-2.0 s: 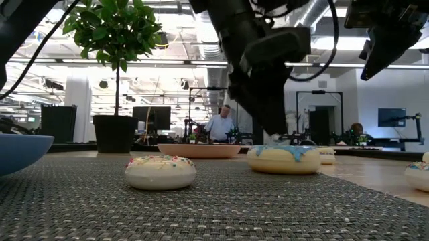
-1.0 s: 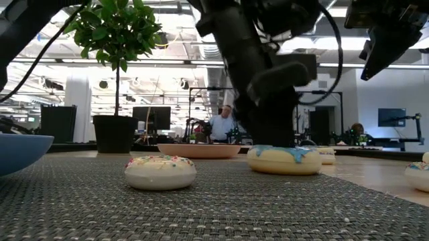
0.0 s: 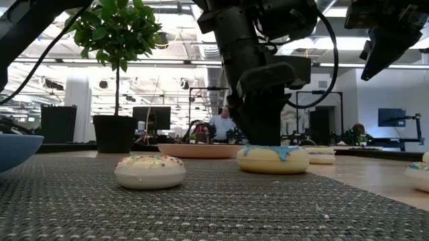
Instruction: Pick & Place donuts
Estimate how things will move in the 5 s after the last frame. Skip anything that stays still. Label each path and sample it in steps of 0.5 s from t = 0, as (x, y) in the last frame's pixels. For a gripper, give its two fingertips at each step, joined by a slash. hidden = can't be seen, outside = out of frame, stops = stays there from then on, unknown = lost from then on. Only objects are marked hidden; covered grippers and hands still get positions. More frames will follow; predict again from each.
blue-iced donut: (273, 159) (273, 159) (273, 158) (247, 156) (221, 153) (198, 152) stops
robot's left gripper: (265, 158)/(274, 161) (267, 159)/(273, 160) (267, 156)/(274, 156) (253, 100)/(258, 97) (219, 73)/(219, 71) (187, 59)/(184, 55) (176, 79)/(181, 73) (177, 114)/(193, 110) (181, 131)/(201, 128) (178, 138)/(196, 138) (179, 136)/(197, 137)
robot's right gripper: (364, 80)/(364, 80) (364, 80)/(364, 80) (364, 80)/(364, 80) (357, 74)/(357, 74) (344, 62)/(344, 62) (334, 69)/(334, 69) (337, 90)/(337, 91) (335, 93)/(335, 93) (338, 86)/(338, 86) (346, 60)/(346, 60) (347, 58)/(347, 58)

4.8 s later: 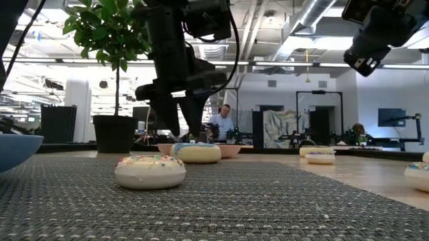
blue-iced donut: (196, 153) (196, 153) (197, 154) (198, 154) (198, 154) (199, 146) (186, 107) (117, 63) (48, 57) hidden hidden
robot's left gripper: (179, 136)/(196, 137) (180, 136)/(197, 137) (180, 135)/(197, 137) (180, 156)/(198, 159) (183, 157)/(197, 159) (188, 150)/(198, 152) (191, 119)/(199, 119) (121, 63)/(124, 58) (11, 98)/outside outside outside
robot's right gripper: (347, 58)/(347, 58) (347, 59)/(347, 59) (348, 61)/(348, 61) (349, 61)/(349, 61) (349, 61)/(349, 61) (349, 61)/(349, 61) (348, 60)/(348, 60) (334, 48)/(334, 48) (309, 53)/(309, 53) (296, 40)/(296, 40) (296, 40)/(296, 40)

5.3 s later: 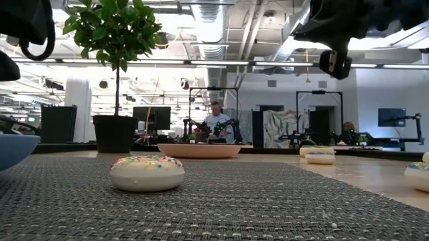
robot's left gripper: outside outside outside outside (77, 57)/(77, 28) (146, 54)/(154, 34) (161, 45)/(170, 24) (174, 51)/(177, 43) (178, 48)/(178, 48) (170, 53)/(170, 53) (153, 21)/(153, 21)
robot's right gripper: (297, 39)/(297, 39) (300, 39)/(300, 39) (300, 39)/(300, 39) (300, 39)/(300, 39) (296, 42)/(296, 42) (290, 56)/(290, 56) (293, 68)/(293, 68) (283, 67)/(284, 73) (272, 60)/(275, 71) (285, 82)/(298, 87) (317, 129)/(333, 128)

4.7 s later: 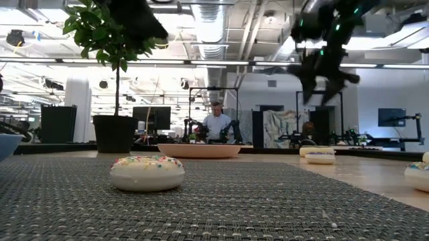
chocolate-iced donut: (316, 152) (316, 152) (316, 152) (313, 130) (291, 93) (203, 48) (136, 24) (155, 85) (170, 140) (171, 159) (171, 159)
robot's left gripper: (168, 36)/(168, 36) (144, 13)/(144, 13) (140, 16)/(140, 16) (138, 14)/(138, 14) (133, 6)/(133, 6) (128, 23)/(128, 23) (109, 10)/(109, 10) (105, 3)/(105, 3) (104, 4)/(104, 4) (103, 8)/(103, 8) (110, 16)/(110, 16)
robot's right gripper: (307, 107)/(323, 108) (319, 139)/(335, 139) (316, 153)/(330, 153) (318, 142)/(325, 142) (304, 94)/(310, 97) (244, 60)/(253, 70) (128, 37)/(141, 52) (187, 147)/(200, 148) (184, 140)/(206, 143) (192, 106)/(212, 114) (260, 28)/(260, 32)

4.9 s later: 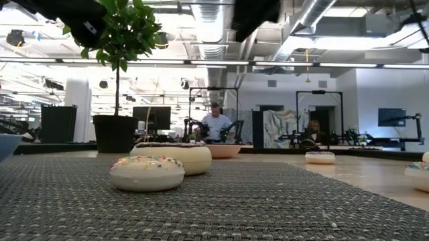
robot's left gripper: (106, 10)/(106, 10) (145, 26)/(145, 26) (196, 15)/(196, 15) (217, 16)/(217, 16) (189, 51)/(190, 43) (188, 80)/(187, 73) (176, 140)/(179, 138) (174, 149)/(174, 150) (173, 152)/(173, 155) (170, 154)/(169, 156) (168, 155)/(168, 156)
robot's right gripper: (245, 39)/(246, 46) (327, 39)/(326, 40) (346, 56)/(346, 57) (343, 61)/(343, 61) (360, 70)/(360, 70) (368, 72)/(368, 72) (372, 71)/(372, 71) stops

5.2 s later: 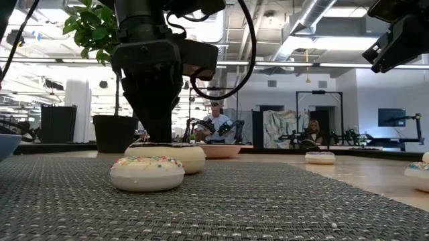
chocolate-iced donut: (165, 159) (162, 157) (168, 86) hidden hidden hidden hidden hidden hidden hidden hidden
robot's left gripper: (168, 155)/(168, 156) (166, 154)/(166, 154) (168, 101)/(170, 95) (88, 48)/(93, 30) outside outside outside outside outside outside (150, 52)/(161, 33)
robot's right gripper: (375, 71)/(375, 71) (375, 71)/(375, 71) (375, 71)/(375, 71) (375, 71)/(375, 71) (374, 71)/(374, 71) (374, 69)/(374, 69) (373, 69)/(373, 69) (373, 68)/(373, 68) (373, 68)/(373, 68) (368, 60)/(368, 60) (368, 59)/(368, 59)

